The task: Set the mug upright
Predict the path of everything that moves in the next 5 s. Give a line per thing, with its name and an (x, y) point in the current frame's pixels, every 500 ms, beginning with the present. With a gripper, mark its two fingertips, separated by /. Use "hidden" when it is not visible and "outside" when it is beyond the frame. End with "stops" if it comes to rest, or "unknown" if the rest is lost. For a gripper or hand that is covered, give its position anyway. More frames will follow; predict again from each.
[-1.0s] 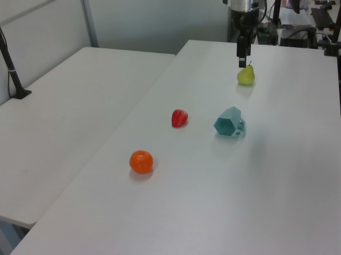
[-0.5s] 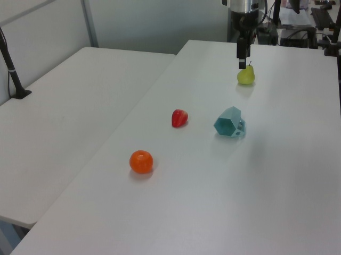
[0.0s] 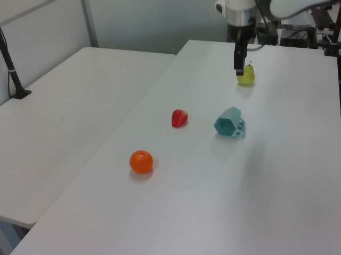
teal hexagonal mug: (230, 122) (230, 122) (230, 122) (230, 122) (230, 122) (232, 112) (235, 111) (224, 128) (221, 134) stops
gripper: (244, 56)/(240, 74) (238, 75)/(232, 98) (235, 98)/(227, 122) (238, 104)/(229, 125) (238, 111)/(232, 126) (234, 107)/(232, 110) (238, 104)/(237, 106) (225, 123)/(224, 124) (223, 126)/(221, 131) (226, 105)/(219, 119) (241, 62)/(236, 75)

